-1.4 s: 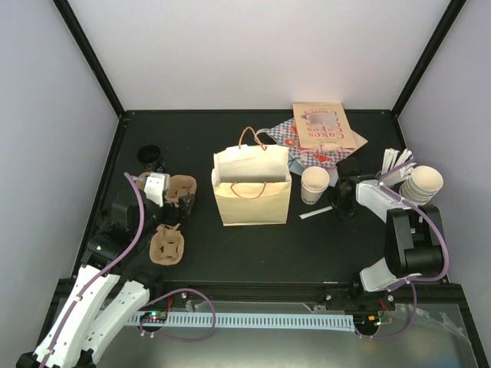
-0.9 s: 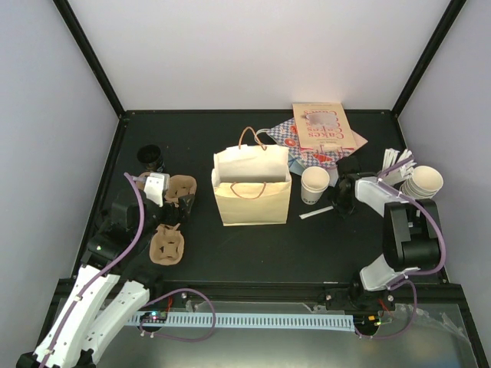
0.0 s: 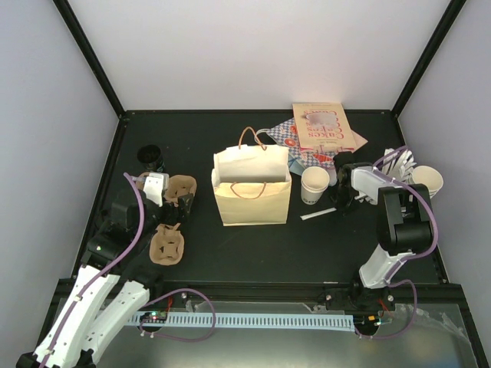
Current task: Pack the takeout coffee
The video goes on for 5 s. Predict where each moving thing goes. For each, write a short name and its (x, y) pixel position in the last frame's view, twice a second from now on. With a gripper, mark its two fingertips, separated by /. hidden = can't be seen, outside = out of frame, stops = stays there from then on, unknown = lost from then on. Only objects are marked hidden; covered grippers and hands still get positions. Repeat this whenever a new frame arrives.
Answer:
white wrapped straw: (322, 212) (333, 192) (343, 172) (337, 148) (303, 130) (279, 131) hidden hidden hidden hidden hidden
robot's right gripper: (337, 206)/(340, 211) (341, 208)/(342, 209) (351, 180)/(352, 181) (345, 139)/(346, 140) (298, 121)/(299, 120) (274, 136)/(275, 135) (269, 142)/(279, 131) (279, 142)/(295, 129) (341, 149)/(363, 150) (395, 167)/(409, 175) (407, 180)/(414, 185)

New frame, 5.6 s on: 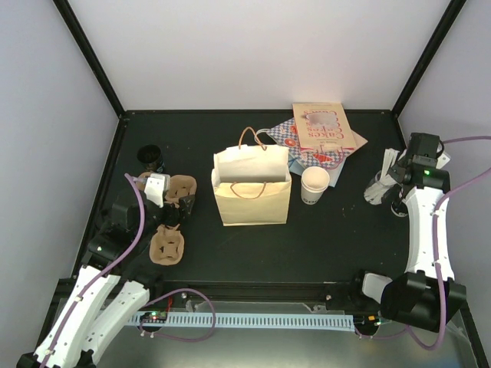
white wrapped straw: (390, 175) (390, 175) (390, 175) (390, 175) (391, 174) (394, 169) (369, 141) (328, 121) (292, 125) (283, 137) (281, 145)
robot's right gripper: (407, 174)/(412, 179) (407, 173)/(411, 177) (409, 175)/(409, 175) (422, 164)/(422, 164) (432, 158)/(432, 158) (436, 132)/(436, 132) (385, 108)/(385, 108) (345, 96)/(345, 96) (305, 102)/(305, 102) (293, 118)/(293, 118) (293, 126)/(293, 126)

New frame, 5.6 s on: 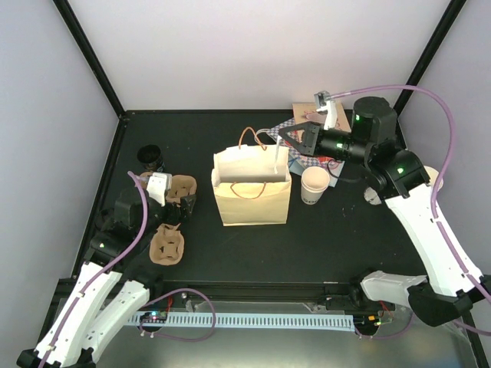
white wrapped straw: (277, 154) (268, 174) (262, 190) (262, 190) (262, 190) (262, 190) (262, 190) (262, 190) (259, 189) stops
robot's left gripper: (167, 191)/(195, 196) (167, 191)/(195, 196) (167, 191)/(195, 196) (169, 192)/(197, 197) (179, 193)/(204, 197) (179, 191)/(205, 197) (177, 189)/(203, 197) stops
robot's right gripper: (280, 132)/(280, 132) (262, 136)/(273, 135) (276, 137)/(290, 134) (293, 156)/(311, 151) (294, 177)/(311, 168) (283, 193)/(294, 174) (279, 186)/(288, 168) (273, 188)/(278, 173) (268, 182)/(270, 175) (248, 175)/(249, 171) (271, 164)/(277, 153)

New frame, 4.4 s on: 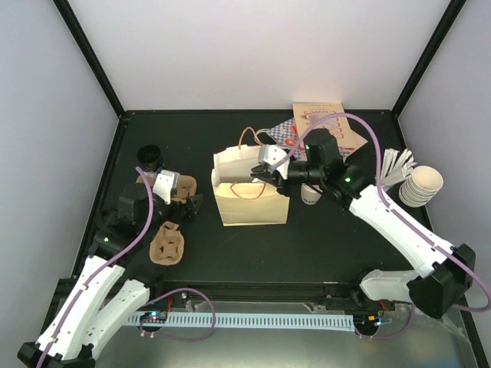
robot's left gripper: (176, 189)/(202, 197) (176, 189)/(202, 197) (176, 189)/(203, 197) (188, 201)/(212, 203) (197, 205)/(219, 204) (192, 202)/(215, 201) (166, 183)/(193, 181) (154, 175)/(184, 175) (148, 167)/(177, 166) stops
robot's right gripper: (252, 175)/(252, 171) (266, 164)/(271, 153) (292, 183)/(301, 173) (292, 203)/(302, 194) (296, 199)/(307, 193) (334, 184)/(348, 183) (342, 183)/(359, 184) (344, 176)/(362, 177) (341, 169)/(362, 169) (337, 168)/(365, 168) (337, 168)/(365, 168)

